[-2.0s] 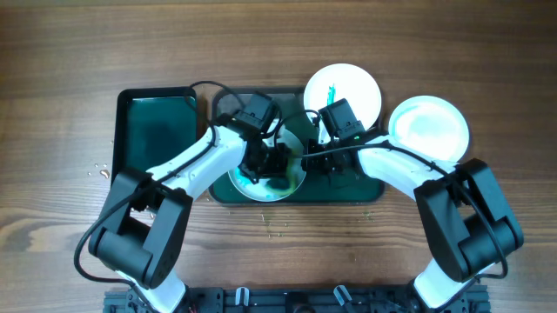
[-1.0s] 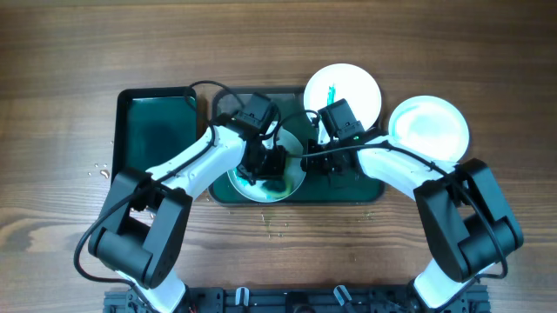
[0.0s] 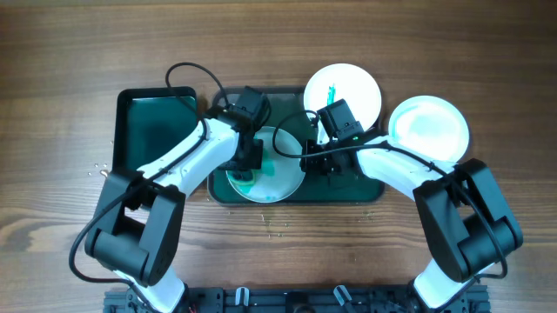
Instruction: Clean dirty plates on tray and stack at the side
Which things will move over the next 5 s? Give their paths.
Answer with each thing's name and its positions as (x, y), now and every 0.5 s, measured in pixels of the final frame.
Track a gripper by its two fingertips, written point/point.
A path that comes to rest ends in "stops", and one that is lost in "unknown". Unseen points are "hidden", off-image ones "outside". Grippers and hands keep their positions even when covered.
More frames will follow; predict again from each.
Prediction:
white plate: (265, 164) (265, 163) (286, 163) (307, 154) (317, 147) (318, 142) (319, 140) (320, 140) (329, 139) (367, 136) (405, 133)
green and yellow sponge: (244, 168) (258, 131) (238, 128) (231, 127) stops
robot's left gripper: (241, 165)/(241, 165) (257, 134)/(257, 134) (230, 123)/(230, 122) stops
robot's right gripper: (302, 165)/(302, 165) (302, 165)/(302, 165) (326, 163)/(326, 163) (348, 154)/(348, 154) (347, 148)/(348, 148) (348, 144)/(348, 144) (355, 135)/(355, 135) (351, 127)/(352, 127) (374, 132)/(374, 132) (461, 151)/(461, 152) (457, 150)/(464, 157)

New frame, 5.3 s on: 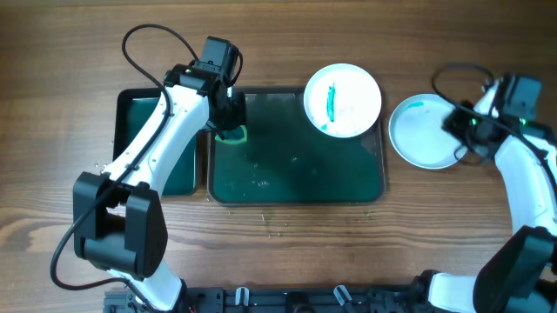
white plate: (342, 100) (342, 100) (342, 100) (342, 100) (331, 107) (313, 125) (290, 142) (286, 143) (285, 144) (282, 145) (280, 147)
green and yellow sponge: (231, 126) (231, 126) (231, 126) (231, 126) (231, 126) (231, 126) (248, 125) (265, 147) stops
robot's left gripper: (230, 121)/(230, 121) (230, 121)/(231, 121) (230, 121)/(231, 121) (230, 121)/(231, 121) (230, 121)/(231, 121) (230, 120)/(231, 120) (241, 123)/(241, 123) (269, 151)/(269, 151) (293, 153)/(293, 153) (269, 139)/(269, 139) (272, 145)/(272, 145)
robot's right gripper: (446, 121)/(457, 129) (386, 85)/(403, 90) (378, 94)/(388, 94) (375, 92)/(383, 92) (373, 100)/(373, 100) (350, 123)/(350, 123) (323, 143)/(323, 143) (320, 143)/(321, 143) (321, 144)/(321, 144) (319, 145)/(319, 145) (314, 152)/(315, 152)

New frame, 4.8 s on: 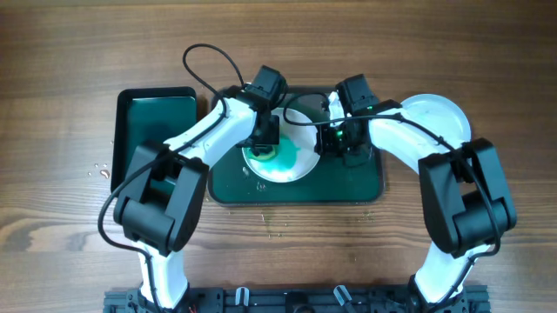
white plate: (281, 145) (278, 150) (276, 156) (273, 161) (273, 161) (272, 161) (272, 161) (272, 160) (276, 161) (295, 161) (327, 147)
green and yellow sponge: (263, 143) (273, 149) (283, 154) (293, 159) (277, 158) (260, 158) (262, 156) (278, 149) (246, 133) (230, 128) (234, 127)
robot's left gripper: (260, 140)/(260, 140) (288, 142)/(288, 142) (259, 143)/(259, 143) (294, 157)/(294, 157) (269, 153)/(269, 153) (264, 151)/(264, 151) (264, 165)/(264, 165) (277, 151)/(277, 151) (244, 127)/(244, 127) (230, 123)/(230, 123) (233, 122)/(233, 122)
robot's right gripper: (316, 151)/(316, 151) (313, 153)/(313, 153) (308, 156)/(308, 156) (308, 157)/(308, 157) (307, 158)/(307, 158) (307, 159)/(308, 159) (307, 159)/(307, 159) (307, 159)/(307, 159) (307, 160)/(308, 160) (334, 156)/(334, 156) (368, 146)/(368, 146)

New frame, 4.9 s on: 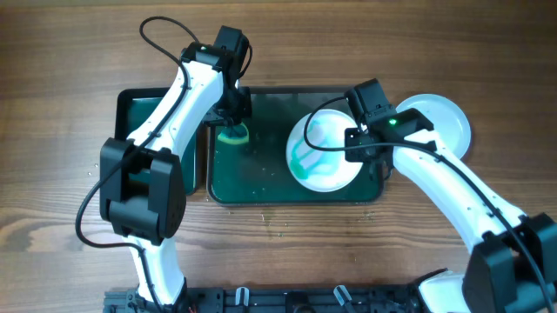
white plate: (325, 150) (338, 133) (356, 107) (380, 110) (405, 112) (438, 115) (430, 128) stops
green and yellow sponge: (233, 127) (235, 127) (235, 127) (235, 127) (235, 127) (235, 127) (228, 123) (203, 118) (165, 129) (172, 146) (172, 144)
robot's left gripper: (233, 122)/(233, 122) (235, 122)/(235, 122) (235, 122)/(235, 122) (235, 122)/(235, 122) (235, 122)/(236, 122) (236, 123)/(236, 123) (236, 121)/(236, 121) (202, 111)/(202, 111) (164, 126)/(164, 126) (154, 147)/(183, 144) (127, 117)/(172, 106)
robot's right gripper: (362, 148)/(362, 148) (376, 132)/(377, 132) (387, 116)/(387, 116) (369, 127)/(370, 127) (394, 124)/(395, 124) (477, 132)/(478, 132) (461, 146)/(466, 150) (430, 111)/(464, 133) (400, 112)/(436, 127) (399, 119)/(435, 133) (419, 118)/(466, 125)

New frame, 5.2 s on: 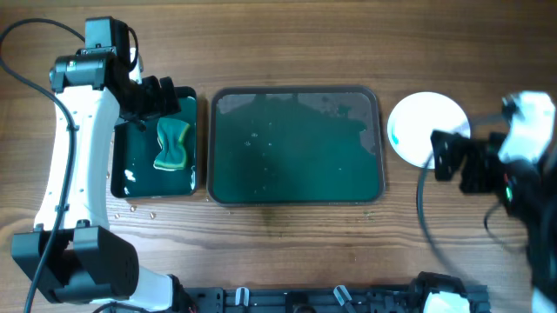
robot's left gripper: (127, 118)/(172, 106) (127, 118)/(173, 106) (128, 118)/(173, 106) (128, 118)/(173, 106) (128, 118)/(173, 106) (128, 118)/(173, 106) (128, 118)/(173, 106) (122, 115)/(169, 102) (80, 120)/(138, 104) (73, 138)/(135, 128) (124, 156)/(174, 155)
robot's right gripper: (435, 130)/(489, 132) (441, 171)/(499, 172) (428, 160)/(484, 156) (384, 165)/(435, 146) (372, 171)/(419, 152) (369, 174)/(415, 156) stops

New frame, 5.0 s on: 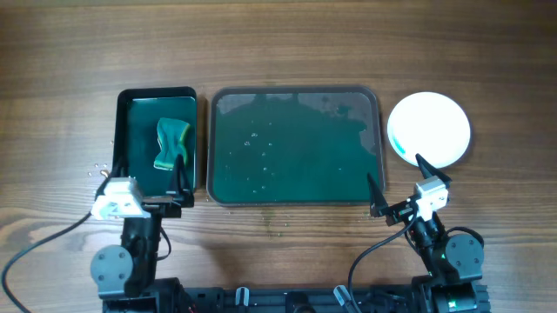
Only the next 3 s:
robot's left gripper: (124, 156)/(174, 155) (136, 161)/(185, 163) (143, 166)/(190, 167) stops

